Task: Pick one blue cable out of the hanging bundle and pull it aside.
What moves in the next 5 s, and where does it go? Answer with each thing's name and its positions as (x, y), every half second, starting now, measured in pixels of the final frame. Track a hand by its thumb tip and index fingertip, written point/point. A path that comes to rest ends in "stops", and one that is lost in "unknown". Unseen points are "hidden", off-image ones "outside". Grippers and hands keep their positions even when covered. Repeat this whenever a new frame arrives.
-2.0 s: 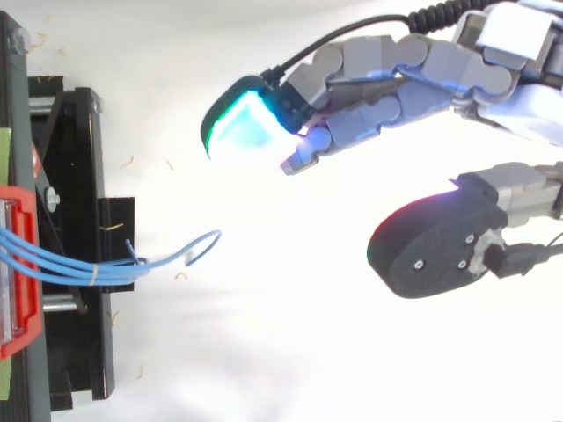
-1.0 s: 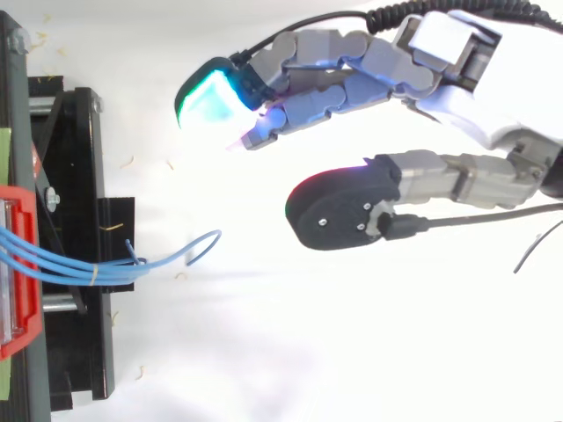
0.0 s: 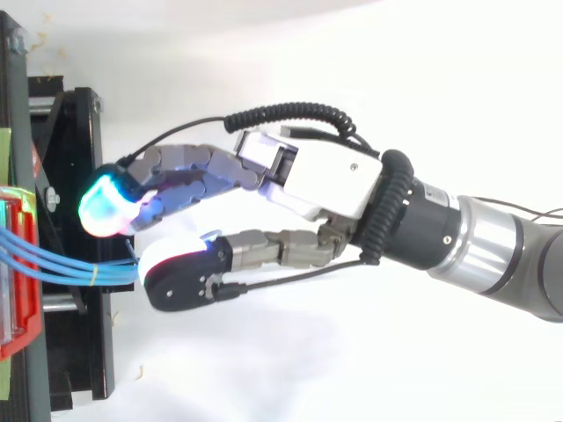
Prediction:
blue cable bundle: (99, 266) (99, 288) (96, 289) (95, 290) (94, 291) (96, 291) (106, 281) (115, 266) (119, 258) stops
robot hand with glowing fingertips: (143, 264)/(99, 228) (137, 343)/(96, 313) (121, 326)/(94, 309) (101, 314)/(87, 307) (89, 321)/(76, 314) (96, 329)/(86, 319) (122, 337)/(117, 313) (139, 327)/(136, 294) (135, 313)/(140, 283) (130, 295)/(144, 280) (138, 306)/(149, 279)

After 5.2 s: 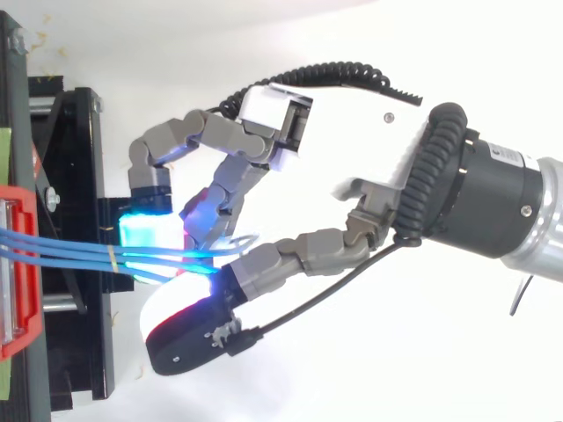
blue cable bundle: (123, 258) (123, 252) (123, 251) (126, 246) (124, 249) (124, 251) (123, 251) (121, 254) (120, 256) stops
robot hand with glowing fingertips: (145, 318)/(151, 279) (131, 268)/(156, 269) (134, 270)/(157, 267) (152, 289)/(163, 263) (148, 282)/(166, 263) (145, 266)/(165, 262) (153, 285)/(166, 263) (149, 275)/(167, 260) (145, 266)/(168, 258) (142, 259)/(168, 257) (140, 257)/(166, 258)

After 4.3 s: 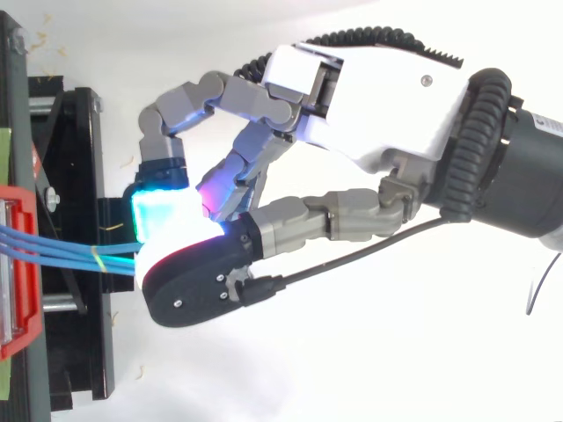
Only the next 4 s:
blue cable bundle: (119, 258) (118, 258) (118, 259) (124, 247) (131, 237) (129, 247) (128, 251) stops
robot hand with glowing fingertips: (142, 260)/(169, 257) (141, 258)/(166, 258) (139, 255)/(164, 258) (169, 251)/(188, 252) (199, 236)/(215, 238) (194, 244)/(210, 244) (184, 257)/(200, 254) stops

